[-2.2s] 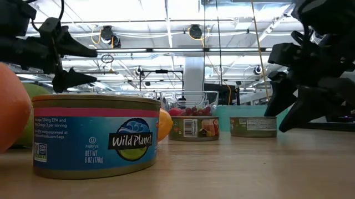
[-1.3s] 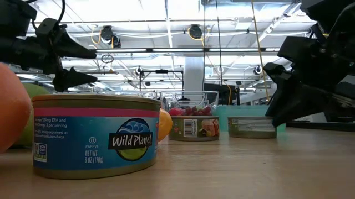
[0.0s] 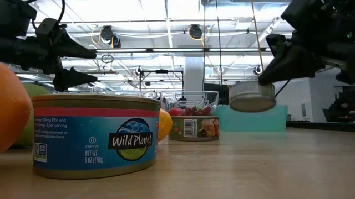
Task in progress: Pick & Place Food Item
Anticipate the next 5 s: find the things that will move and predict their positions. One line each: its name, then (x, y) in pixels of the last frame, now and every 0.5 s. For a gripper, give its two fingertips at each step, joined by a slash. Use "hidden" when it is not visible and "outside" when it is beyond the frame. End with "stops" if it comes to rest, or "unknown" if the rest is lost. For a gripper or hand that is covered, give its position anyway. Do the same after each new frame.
green-labelled tin can: (252, 96) (255, 108) (254, 124) (250, 127) (247, 127) (245, 124) (246, 118) (246, 112) (249, 124) stops
robot's right gripper: (260, 78)/(260, 78) (247, 48)/(247, 48) (246, 50)/(244, 49) (264, 112)/(247, 103) (260, 131)/(254, 127) (260, 129)/(260, 129) (248, 90)/(248, 90) (243, 66)/(243, 66) (244, 67)/(243, 67) (254, 98)/(248, 99) (260, 104)/(252, 104)

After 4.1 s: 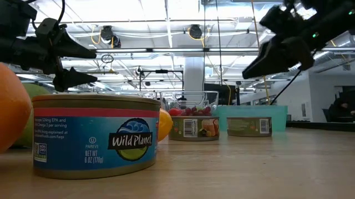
green pear: (23, 116) (23, 116) (23, 116) (23, 116) (23, 117) (23, 118) (23, 118) (35, 110) (102, 72) (160, 44) (173, 68)
yellow mango: (139, 124) (139, 124) (139, 124) (139, 124) (139, 124) (140, 124) (140, 124) (145, 124) (168, 124) (186, 123) (186, 123)
robot's left gripper: (98, 79)/(97, 57) (98, 79)/(97, 57) (100, 74)/(98, 49) (102, 43)/(86, 6) (53, 81)/(57, 34) (2, 149)/(26, 119) outside/(8, 131) (28, 144)/(34, 116) (119, 71)/(117, 34) (162, 52)/(167, 32) (179, 72)/(190, 64)
robot's right gripper: (244, 72)/(243, 71) (260, 104)/(252, 104) (260, 103)/(252, 104) (250, 86)/(243, 88) (251, 85)/(243, 87) (252, 87)/(244, 88) (252, 87)/(245, 89) (248, 81)/(241, 84) (246, 78)/(239, 81) (245, 76)/(238, 80) (244, 74)/(237, 78)

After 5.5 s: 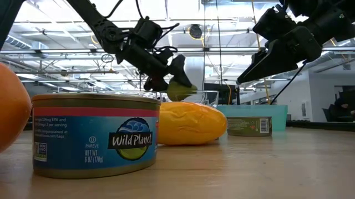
green-labelled tin can: (250, 127) (250, 127) (250, 127) (250, 127) (250, 127) (250, 127) (247, 126) (245, 126) (243, 125) (241, 123) (240, 120)
green pear: (181, 90) (185, 89) (177, 101) hidden hidden hidden hidden hidden hidden hidden hidden
robot's left gripper: (178, 93)/(192, 86) (182, 92)/(195, 84) (176, 92)/(193, 85) (173, 76)/(187, 67) (157, 78)/(168, 60) (185, 89)/(199, 66) (220, 109)/(238, 99) (228, 126)/(247, 119) stops
robot's right gripper: (244, 75)/(237, 78) (244, 75)/(237, 78) (244, 75)/(237, 78) (245, 75)/(239, 78) (258, 87)/(249, 89) (276, 101)/(266, 102) (285, 115)/(275, 114) (277, 138)/(267, 133) (258, 122)/(249, 119) (256, 116)/(247, 114) (256, 112)/(246, 111)

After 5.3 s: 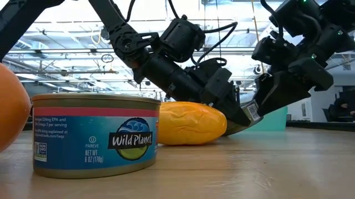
green-labelled tin can: (239, 119) (238, 118) (237, 112) (236, 103) (232, 68) hidden hidden hidden hidden hidden hidden
robot's left gripper: (229, 125)/(248, 117) (229, 122)/(246, 119) (228, 120)/(247, 119) (228, 112)/(246, 110) (226, 72)/(241, 65) (222, 49)/(234, 43) (228, 69)/(232, 67) (221, 59)/(223, 58) (183, 51)/(183, 51) (150, 74)/(155, 66) (146, 87)/(154, 73)
robot's right gripper: (254, 107)/(245, 107) (250, 103)/(241, 104) (249, 102)/(241, 103) (249, 94)/(241, 97) (247, 51)/(242, 57) (244, 60)/(250, 58) (247, 71)/(252, 71) (248, 72)/(252, 71) (245, 58)/(243, 63) (230, 64)/(222, 70) (227, 104)/(216, 105)

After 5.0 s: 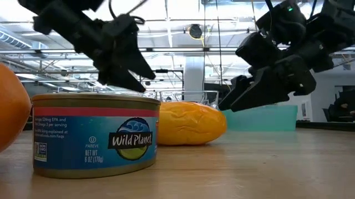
robot's left gripper: (146, 87)/(154, 73) (168, 120)/(175, 115) (160, 132)/(163, 128) (167, 127)/(175, 124) (180, 99)/(190, 99) (162, 119)/(167, 122) (184, 126)/(188, 129) (196, 131)/(202, 133) (198, 128)/(204, 129) (201, 123)/(207, 123) (233, 70)/(241, 59)
robot's right gripper: (227, 104)/(216, 105) (222, 119)/(214, 121) (230, 130)/(220, 131) (229, 129)/(219, 129) (230, 133)/(220, 132) (223, 131)/(218, 128) (217, 126)/(213, 124) (217, 136)/(213, 134) (213, 131)/(210, 130) (218, 124)/(213, 125) (214, 99)/(209, 102)

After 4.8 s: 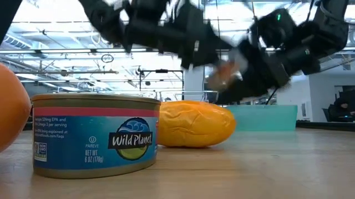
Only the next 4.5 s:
tin can with orange picture label: (226, 71) (224, 64) (224, 57) (224, 51) (224, 45) (228, 39) (236, 41) (243, 53) (240, 70) (236, 83)
robot's left gripper: (226, 77)/(234, 68) (233, 69)/(241, 60) (233, 67)/(240, 60) (233, 64)/(238, 58) (232, 57)/(236, 54) (236, 37)/(236, 37) (233, 36)/(234, 35) (225, 30)/(226, 29) (192, 31)/(192, 31) (170, 35)/(170, 34)
robot's right gripper: (216, 104)/(210, 107) (214, 96)/(209, 99) (210, 89)/(207, 93) (208, 74)/(204, 82) (208, 51)/(205, 61) (213, 43)/(215, 50) (222, 43)/(222, 45) (235, 59)/(238, 60) (238, 73)/(241, 74) (229, 93)/(233, 94)

